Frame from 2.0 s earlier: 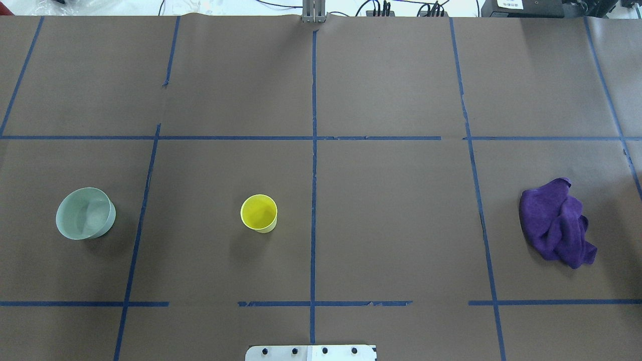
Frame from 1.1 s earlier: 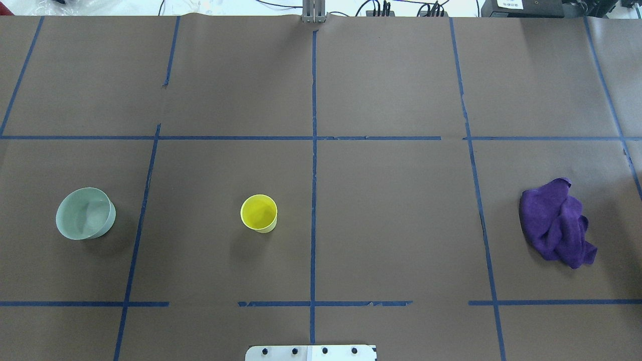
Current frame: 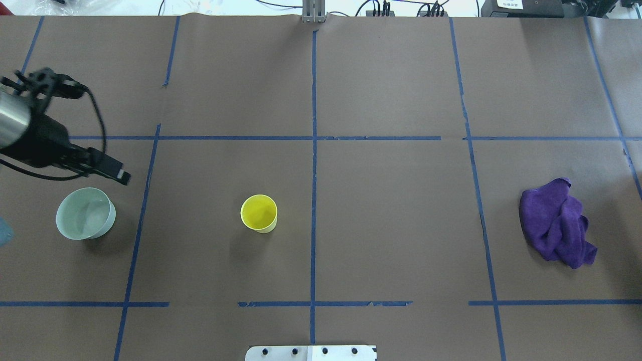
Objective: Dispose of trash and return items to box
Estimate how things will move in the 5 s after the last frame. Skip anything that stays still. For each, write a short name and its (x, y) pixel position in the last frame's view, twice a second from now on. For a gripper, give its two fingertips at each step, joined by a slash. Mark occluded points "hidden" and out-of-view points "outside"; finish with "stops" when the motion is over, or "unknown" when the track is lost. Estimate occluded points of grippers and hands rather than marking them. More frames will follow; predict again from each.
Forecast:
yellow cup: (259, 214) (259, 214) (259, 214) (259, 214) (259, 214) (259, 214) (256, 202) (202, 169) hidden hidden hidden
robot's left gripper: (91, 172)/(126, 180) (175, 211)/(214, 214) (201, 212)/(240, 212) (217, 217)/(254, 217) (221, 218)/(257, 218) (231, 219)/(256, 219) (246, 211)/(247, 211) (197, 163)/(198, 163) (60, 144)/(62, 144) outside outside

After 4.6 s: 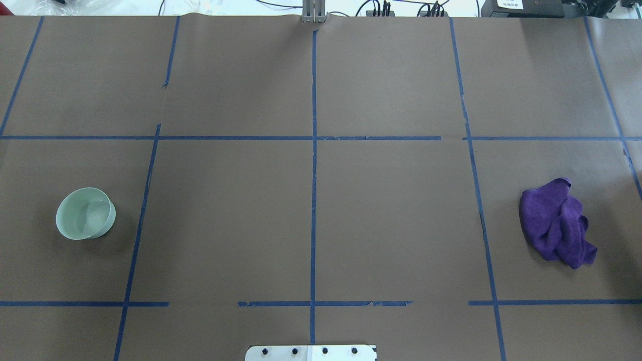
purple cloth: (556, 223) (556, 223) (556, 223) (556, 223) (556, 223) (556, 223) (556, 223) (570, 211) (602, 189) (639, 183) hidden
robot's left gripper: outside outside outside outside outside outside (5, 171)/(34, 175) (25, 194)/(57, 198) (33, 202)/(65, 206) stops
robot's right gripper: outside outside outside outside (595, 192)/(626, 185) (544, 220)/(579, 217) (556, 230)/(578, 227) (572, 217)/(572, 216) outside outside outside

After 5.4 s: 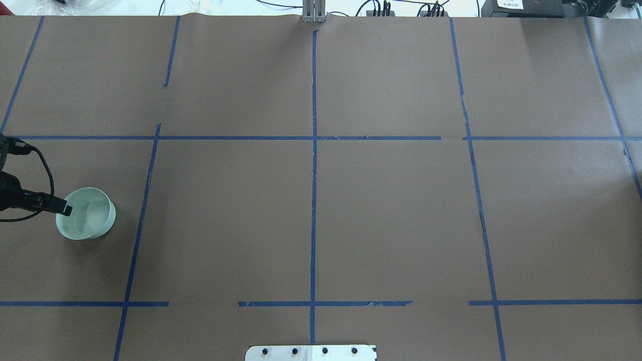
robot's left gripper: (37, 207)/(69, 211) (57, 215)/(88, 218) (70, 218)/(85, 219) (77, 216)/(79, 216) (38, 197)/(39, 197) outside outside outside outside outside outside

